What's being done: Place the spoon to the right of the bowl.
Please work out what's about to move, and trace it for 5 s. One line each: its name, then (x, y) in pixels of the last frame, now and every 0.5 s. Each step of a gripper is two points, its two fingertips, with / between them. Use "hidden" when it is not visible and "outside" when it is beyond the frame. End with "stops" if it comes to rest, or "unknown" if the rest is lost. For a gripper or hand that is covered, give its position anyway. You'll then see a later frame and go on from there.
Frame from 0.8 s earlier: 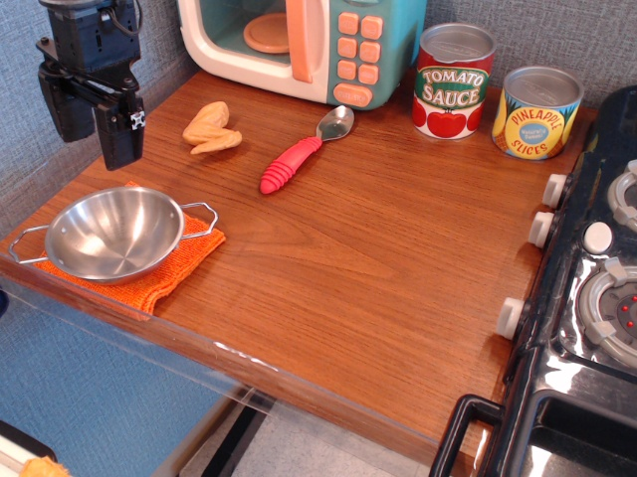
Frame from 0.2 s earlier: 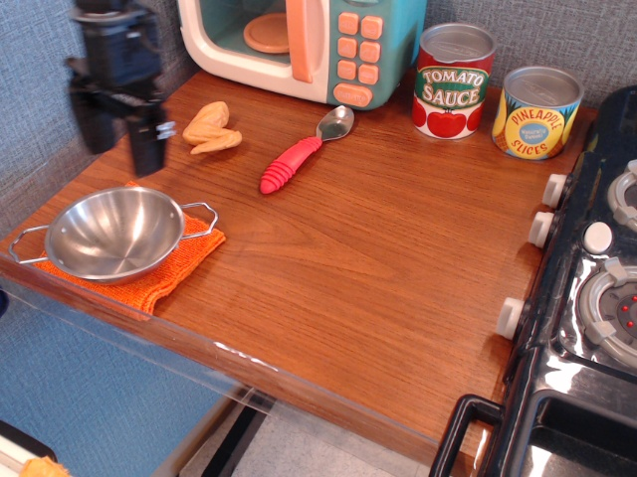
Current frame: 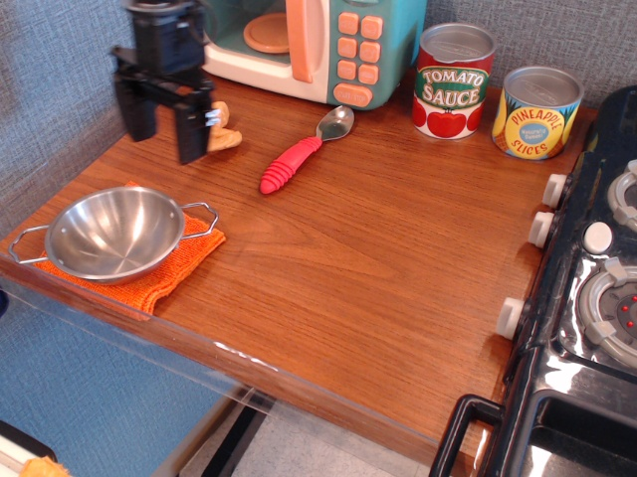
spoon with red handle: (307, 148) (307, 148) (307, 148) (305, 147) (303, 146) (330, 160) (376, 186) (353, 279) (347, 307) stops
black robot gripper: (143, 136)/(192, 158) (211, 153)/(263, 174) (241, 164)/(294, 183) (254, 167)/(300, 183) (262, 165)/(296, 179) (287, 175)/(319, 189) (323, 194)/(359, 210) (303, 288)/(340, 308) (293, 326)/(336, 350) (252, 254)/(306, 296) (199, 199)/(253, 241)

